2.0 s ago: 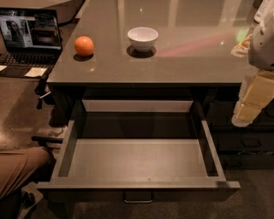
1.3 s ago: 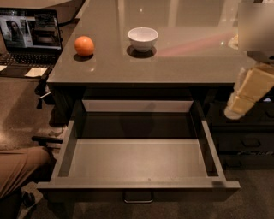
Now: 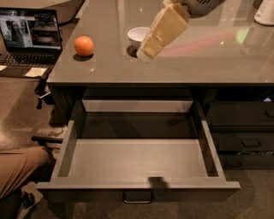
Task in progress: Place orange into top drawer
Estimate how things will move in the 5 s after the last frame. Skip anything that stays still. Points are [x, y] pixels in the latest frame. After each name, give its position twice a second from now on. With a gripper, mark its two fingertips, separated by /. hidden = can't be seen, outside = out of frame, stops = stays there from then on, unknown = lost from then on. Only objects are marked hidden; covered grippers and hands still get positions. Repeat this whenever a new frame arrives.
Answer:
robot gripper: [143, 58]/[165, 2] [138, 57]/[166, 1] [125, 55]/[155, 5] [109, 52]/[139, 10] [95, 47]/[124, 15] [80, 45]/[108, 18] [65, 41]/[93, 20] [68, 43]/[94, 22] [72, 45]/[96, 25] [72, 47]/[96, 28] [68, 49]/[92, 30]

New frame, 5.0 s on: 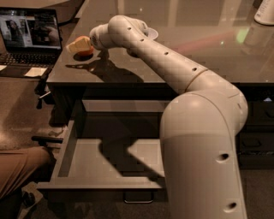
orange: [84, 46] [85, 45] [85, 43] [88, 42] [95, 40] [106, 43] [117, 46] [131, 55] [147, 68] [145, 69] [142, 75]
robot gripper: [68, 49]/[92, 30] [67, 50]/[90, 32] [70, 48]/[89, 34] [74, 46]/[91, 35] [83, 41]/[98, 32] [92, 44]/[109, 35] [102, 47]/[119, 38] [118, 58]/[134, 46] [134, 71]/[150, 57] [131, 72]/[148, 58] [128, 80]/[145, 65]

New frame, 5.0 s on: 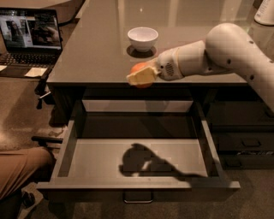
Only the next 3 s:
orange: [142, 75] [140, 92] [137, 108] [135, 115] [138, 119] [139, 120] [140, 121]
robot gripper: [128, 80]/[145, 65] [127, 96]/[142, 82] [123, 113]/[139, 99] [122, 121]/[137, 107] [126, 124]/[140, 111] [129, 126]/[142, 111] [130, 127]/[143, 111]

